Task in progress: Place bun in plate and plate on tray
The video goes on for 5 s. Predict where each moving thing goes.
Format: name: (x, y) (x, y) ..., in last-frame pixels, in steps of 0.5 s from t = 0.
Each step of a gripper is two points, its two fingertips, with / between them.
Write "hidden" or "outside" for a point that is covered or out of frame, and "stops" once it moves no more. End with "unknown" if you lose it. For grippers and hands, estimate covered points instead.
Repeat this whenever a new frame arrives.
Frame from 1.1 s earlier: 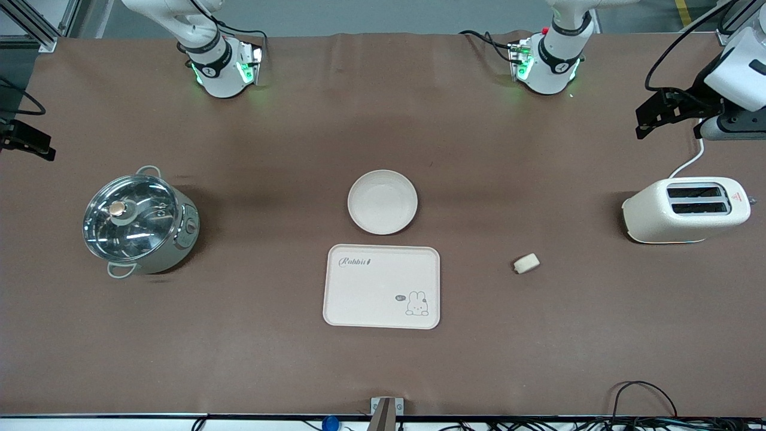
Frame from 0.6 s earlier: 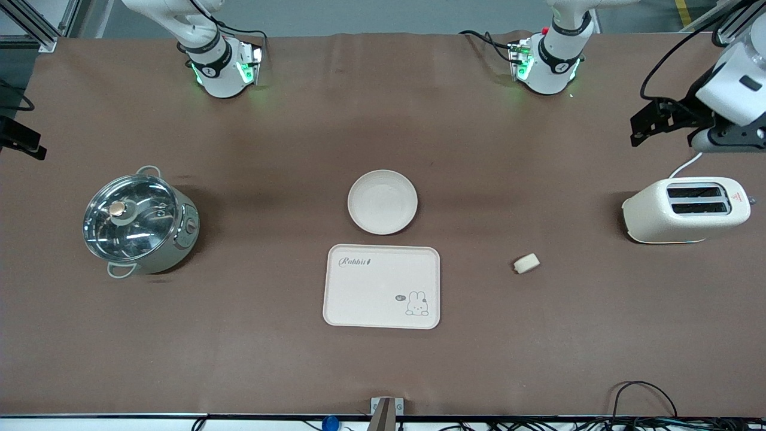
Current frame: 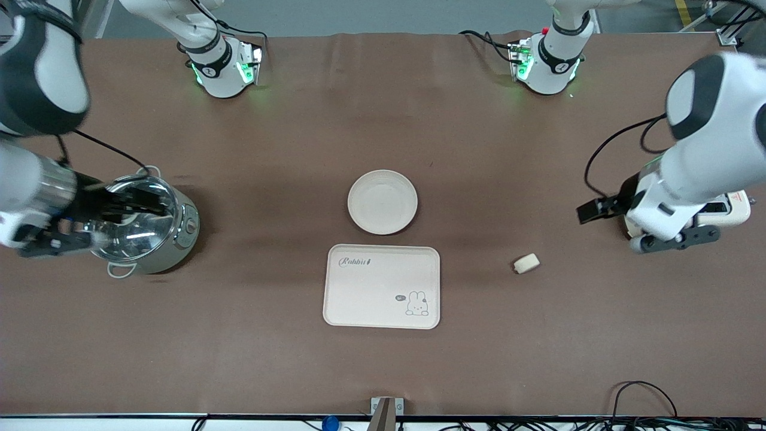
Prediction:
round cream plate: (383, 201) (383, 201) (383, 201) (383, 201) (383, 201) (383, 201) (383, 201) (385, 203) (393, 215) (374, 257) (377, 276)
small white bun: (525, 263) (525, 263) (525, 263) (525, 263) hidden hidden hidden hidden (407, 217) (386, 256) (389, 275)
robot's left gripper: (581, 220)/(623, 213) (536, 261)/(565, 244) (519, 271)/(540, 254) (517, 270)/(528, 261) (455, 251)/(462, 244) (393, 216)/(401, 208) (380, 208)/(393, 196) (383, 227)/(404, 205) (474, 251)/(504, 229) (577, 226)/(620, 212) (630, 171)/(685, 167)
robot's right gripper: (126, 218)/(165, 212) (248, 216)/(280, 212) (307, 211)/(335, 210) (321, 198)/(348, 196) (332, 197)/(357, 195) (338, 199)/(357, 197) (344, 200)/(353, 199) (349, 200)/(349, 200) (359, 213)/(360, 213) (331, 263)/(332, 263) (338, 291)/(339, 291)

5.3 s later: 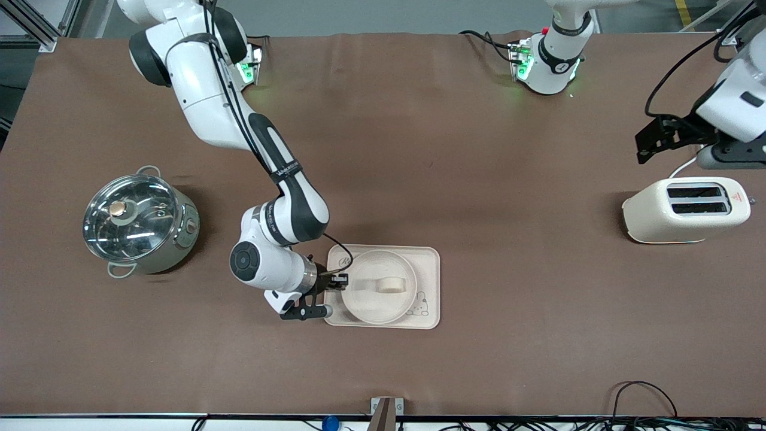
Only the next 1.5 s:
robot's left gripper: (642, 159)/(697, 159) (643, 139)/(696, 141) (635, 132)/(688, 134) (637, 133)/(690, 135)
robot's right gripper: (341, 287)/(342, 287) (337, 286)/(344, 285) (303, 282)/(332, 281) (136, 259)/(171, 254)

